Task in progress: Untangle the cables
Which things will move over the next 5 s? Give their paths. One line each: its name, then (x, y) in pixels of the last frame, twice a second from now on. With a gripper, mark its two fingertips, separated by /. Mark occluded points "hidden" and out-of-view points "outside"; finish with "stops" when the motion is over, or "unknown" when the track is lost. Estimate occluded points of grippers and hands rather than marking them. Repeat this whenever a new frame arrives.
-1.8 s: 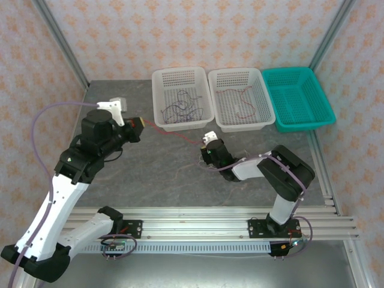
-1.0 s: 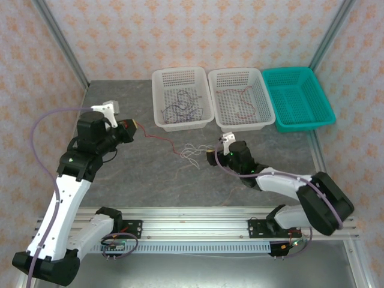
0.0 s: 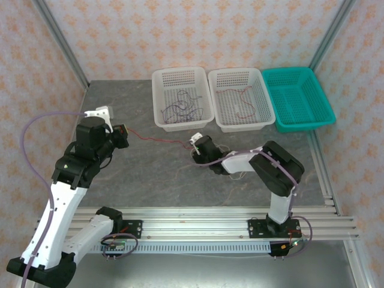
red cable: (160, 140) (119, 143) (158, 136) (166, 134) (170, 139) (169, 135) (187, 122) (209, 110) (231, 99) (236, 97) (237, 98)
white cable: (217, 153) (233, 155) (235, 157) stops
white cable: (211, 157) (226, 157) stops
white cable: (233, 169) (242, 179) stops
robot's left gripper: (122, 127)/(122, 127) (106, 128)/(106, 128) (133, 124)/(133, 124) (152, 123)/(152, 123) (155, 127)/(155, 127) (153, 129)/(153, 129) (141, 126)/(157, 134) (140, 127)/(155, 140) (148, 131)/(162, 141) (157, 132)/(171, 140) (199, 152)/(214, 160)
robot's right gripper: (198, 151)/(201, 149) (218, 150)/(221, 150) (208, 142)/(222, 138) (175, 147)/(185, 135) (181, 148)/(191, 135) (182, 137)/(182, 137) (198, 122)/(198, 122) (242, 77)/(242, 77) (248, 96)/(256, 95) (251, 99)/(262, 102) (244, 156)/(255, 161)

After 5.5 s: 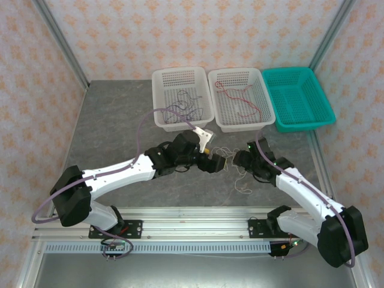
white cable: (236, 156) (234, 154) (220, 154) (205, 152) (214, 141) (248, 131) (265, 125) (248, 116) (232, 106) (229, 104) (235, 107)
white cable: (228, 158) (226, 157) (215, 160) (200, 163) (202, 156) (238, 146) (265, 140) (242, 138) (220, 136) (218, 140) (230, 147)
white cable: (241, 179) (239, 175) (227, 170) (215, 166) (214, 166) (242, 157) (272, 146) (252, 146) (231, 147) (227, 152) (234, 161)
robot's left gripper: (209, 152)/(225, 160) (207, 148)/(223, 156) (194, 140)/(212, 153) (205, 137)/(213, 143) (189, 143)/(193, 145) (175, 152)/(179, 153) (180, 138)/(195, 145) (201, 130)/(216, 139) (196, 132)/(208, 135) (195, 142)/(204, 144) (201, 133)/(216, 143)
robot's right gripper: (239, 159)/(251, 165) (244, 160)/(244, 160) (222, 133)/(222, 133) (210, 142)/(210, 142) (238, 120)/(238, 120) (276, 100)/(276, 100) (253, 97)/(253, 97) (224, 107)/(224, 107) (238, 94)/(238, 94) (277, 68)/(277, 68) (262, 69)/(262, 69)

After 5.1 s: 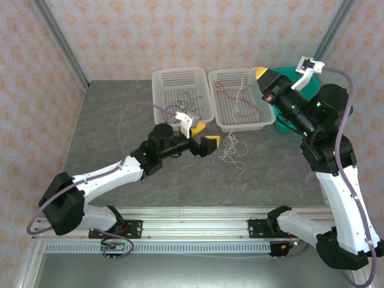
white cable: (236, 108) (237, 108) (246, 105) (264, 98) (267, 87) (264, 80) (264, 76) (267, 75) (318, 99) (294, 93) (288, 79)
white cable: (232, 149) (233, 148) (236, 149) (242, 149) (244, 148) (245, 148) (242, 149) (238, 148) (215, 147) stops
white cable: (235, 163) (235, 162) (237, 164) (242, 166) (245, 166) (246, 165) (243, 165) (237, 165) (217, 163) (215, 163) (218, 169)
robot's left gripper: (205, 126)/(219, 137) (235, 116)/(244, 126) (245, 130)/(245, 130) (234, 147)/(237, 148) (226, 156)/(228, 157) (229, 140)/(240, 146) (249, 142)/(258, 148) (239, 154)/(239, 154) (210, 157)/(210, 157) (197, 135)/(212, 141) (184, 137)/(201, 145)
robot's right gripper: (259, 70)/(259, 70) (255, 71)/(255, 71) (269, 65)/(269, 65) (299, 35)/(299, 35) outside (298, 1)/(298, 1) (293, 4)/(293, 4) (307, 3)/(307, 3) outside outside (332, 9)/(332, 9)

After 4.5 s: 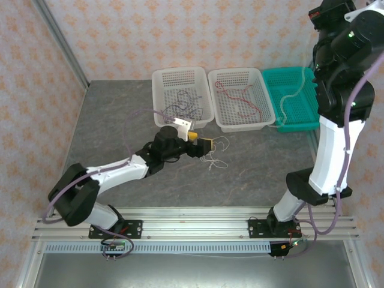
white cable: (294, 93) (288, 79) (283, 90) (284, 93) (274, 94) hidden (308, 104) hidden (290, 106) stops
robot's left gripper: (197, 135)/(212, 141) (184, 137)/(201, 145) (181, 145)/(198, 152) (179, 143)/(197, 150) (177, 145)/(194, 152) (177, 145)/(194, 152) (178, 145)/(195, 152) (175, 146)/(192, 153) (178, 146)/(195, 153) (196, 143)/(207, 145) (207, 152)/(208, 152)
robot's right gripper: outside (332, 8)/(332, 8) (319, 24)/(319, 24) (302, 39)/(302, 39) (289, 58)/(289, 58) (283, 87)/(283, 87) (303, 88)/(303, 88) (292, 99)/(307, 101) (260, 103)/(281, 104) (231, 125)/(246, 131) (226, 144)/(240, 152)

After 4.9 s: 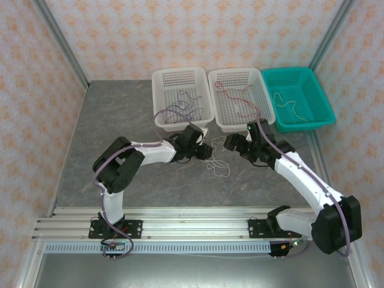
white cable: (215, 150) (216, 148) (205, 146) (182, 136) (183, 136) (193, 137) (203, 139) hidden hidden (300, 108) (293, 106)
robot's left gripper: (205, 150)/(210, 151) (210, 145)/(210, 145) (200, 137)/(200, 137) (172, 125)/(172, 125) (176, 127)/(176, 127) (171, 128)/(179, 128) (165, 126)/(182, 128) (165, 127)/(182, 129) (171, 131)/(187, 131) (172, 131)/(188, 132) (177, 135)/(193, 136)
robot's right gripper: (227, 143)/(241, 151) (214, 148)/(226, 155) (230, 161)/(230, 161) (225, 148)/(233, 151) (191, 153)/(205, 142) (192, 137)/(192, 137) (230, 93)/(230, 93) (261, 79)/(261, 79) (296, 79)/(296, 79) (322, 95)/(322, 95) (293, 95)/(310, 101)

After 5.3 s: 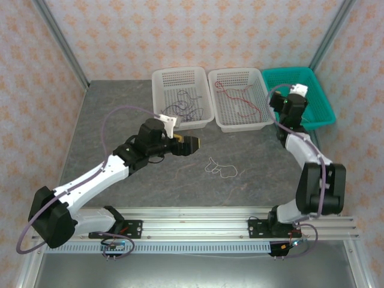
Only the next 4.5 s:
white cable: (220, 169) (220, 169) (220, 169) (220, 169) (221, 170) (228, 161) (234, 151) (246, 140) (264, 127) (282, 114)
robot's left gripper: (182, 138)/(199, 141) (191, 150)/(207, 152) (204, 158)/(212, 159) (205, 163)/(210, 164) (211, 166)/(211, 166) (204, 153)/(204, 153) (179, 146)/(179, 146) (189, 144)/(199, 148) (193, 136)/(206, 147) (183, 135)/(200, 144)
robot's right gripper: (280, 93)/(298, 99) (246, 127)/(259, 132) (231, 167)/(244, 176) (228, 165)/(239, 172) (228, 164)/(237, 171) (237, 165)/(237, 165) (257, 161)/(257, 161) (261, 135)/(261, 135) (296, 111)/(296, 111) (309, 88)/(309, 100)

